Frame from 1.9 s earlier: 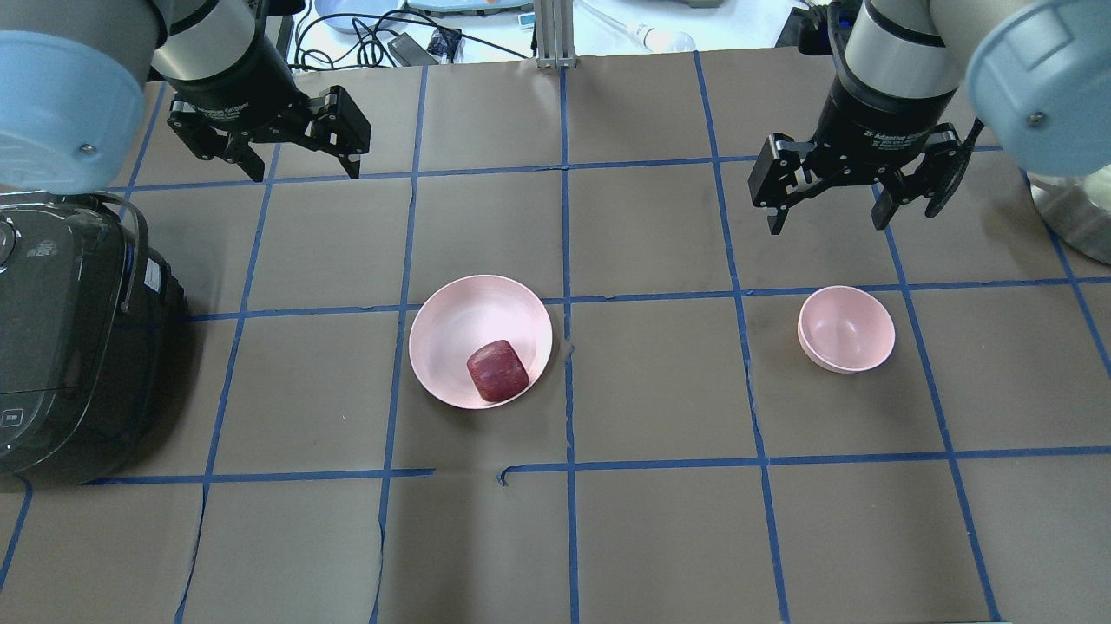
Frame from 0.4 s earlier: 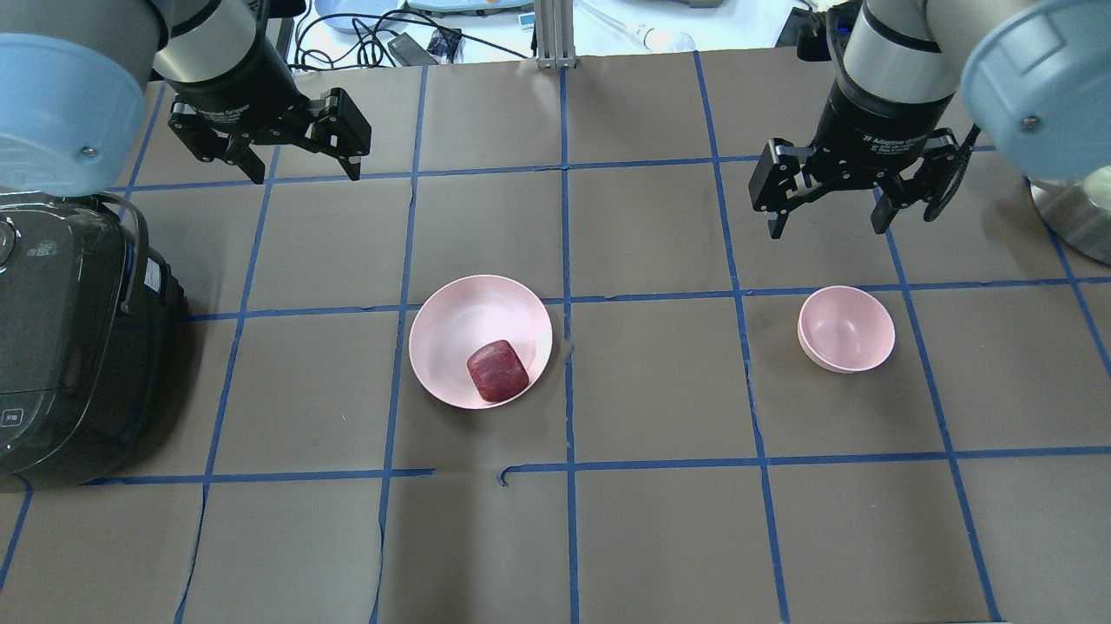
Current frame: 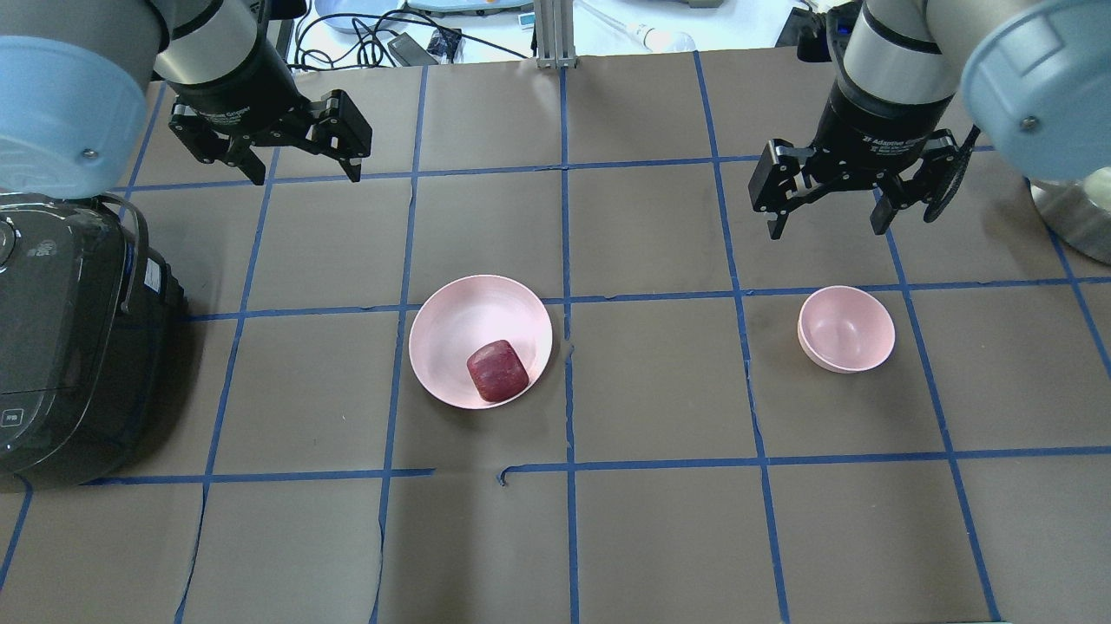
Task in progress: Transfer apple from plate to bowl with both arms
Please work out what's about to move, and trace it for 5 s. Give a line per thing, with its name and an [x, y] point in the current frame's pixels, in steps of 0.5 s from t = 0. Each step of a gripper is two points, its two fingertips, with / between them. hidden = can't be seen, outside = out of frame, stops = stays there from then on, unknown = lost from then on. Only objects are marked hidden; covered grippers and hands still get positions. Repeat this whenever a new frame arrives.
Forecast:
red apple: [498, 371] [498, 371] [498, 371] [498, 371] [498, 371] [498, 371] [498, 371] [498, 370] [506, 359] [527, 325] [548, 292]
small pink bowl: [845, 329] [845, 329] [845, 329] [845, 329] [845, 329] [845, 329] [845, 329] [845, 329] [841, 327] [818, 314] [795, 301]
robot's left gripper: [266, 178]/[354, 174] [266, 182]/[354, 179] [262, 180]/[352, 176] [272, 185]/[361, 179] [332, 246]/[414, 226] [427, 313]/[495, 284] [455, 368]/[515, 337] [470, 389]/[524, 361] [480, 368]/[522, 346] [494, 311]/[535, 283] [528, 299]/[563, 262]
robot's right gripper: [778, 231]/[872, 227] [778, 232]/[872, 228] [778, 232]/[872, 228] [778, 232]/[872, 228] [780, 229]/[874, 226] [827, 193]/[919, 192] [883, 216]/[962, 214] [852, 274]/[920, 270] [844, 316]/[906, 315] [847, 325]/[885, 326] [848, 312]/[851, 312]

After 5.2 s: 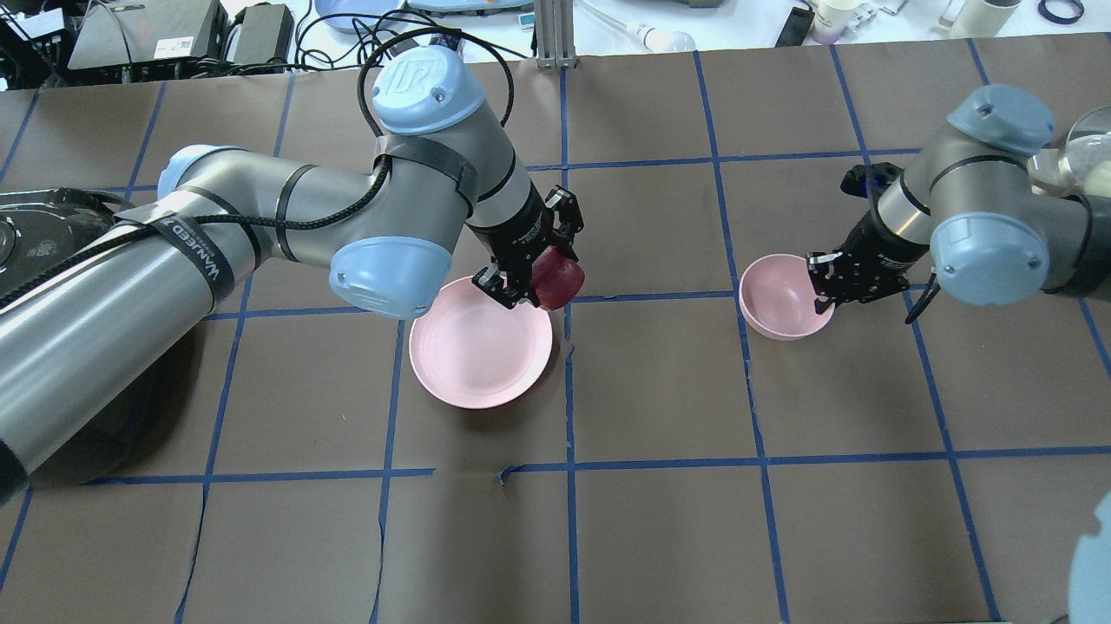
red apple: [555, 279] [557, 280] [570, 289] [605, 311] [640, 334] [661, 352] stops
small pink bowl: [786, 296] [708, 316] [663, 336] [662, 341] stops
robot's left gripper: [535, 301]/[568, 262] [537, 302]/[570, 262] [546, 307]/[576, 267] [572, 324]/[601, 283] [634, 352]/[659, 309] [649, 377]/[673, 337] [640, 344]/[678, 289] [586, 248]/[637, 193] [497, 189]/[573, 135] [364, 164]/[448, 143] [299, 163]/[385, 161]
robot's right gripper: [821, 307]/[824, 307] [735, 322]/[738, 322] [697, 346]/[702, 346] [706, 298]/[756, 301] [806, 194]/[887, 191] [865, 132]/[955, 129] [871, 121]/[962, 119] [868, 121]/[962, 123] [815, 158]/[908, 162] [756, 184]/[849, 186] [753, 207]/[846, 209]

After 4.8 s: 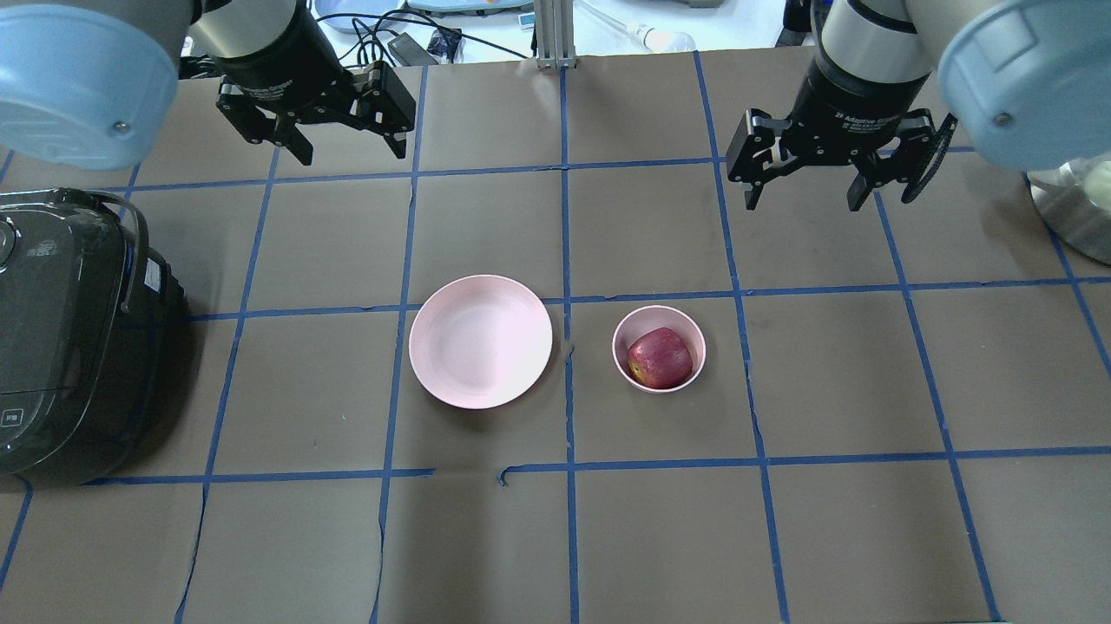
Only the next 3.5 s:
robot's left gripper: [313, 158]/[399, 152] [300, 171]/[385, 170] stops
robot's right gripper: [754, 202]/[848, 203] [755, 209]/[849, 210] [760, 220]/[855, 222] [762, 226]/[859, 227] stops

